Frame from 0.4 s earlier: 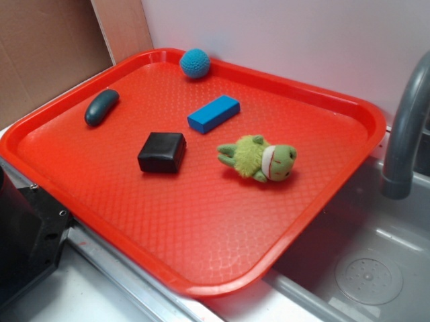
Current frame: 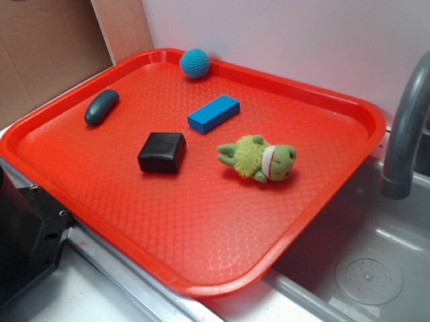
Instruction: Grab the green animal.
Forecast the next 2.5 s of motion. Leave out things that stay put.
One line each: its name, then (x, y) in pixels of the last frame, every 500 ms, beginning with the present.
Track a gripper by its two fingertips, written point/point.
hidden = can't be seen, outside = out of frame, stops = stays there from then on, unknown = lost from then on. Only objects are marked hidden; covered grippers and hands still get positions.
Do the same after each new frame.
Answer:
green plush animal: (259, 159) (259, 159) (259, 159) (259, 159) (263, 157) (275, 151)
robot's right gripper: outside outside/(7, 6) (121, 14)/(136, 52) (206, 61)/(210, 107) (258, 124)/(260, 163) (285, 155)/(280, 192)

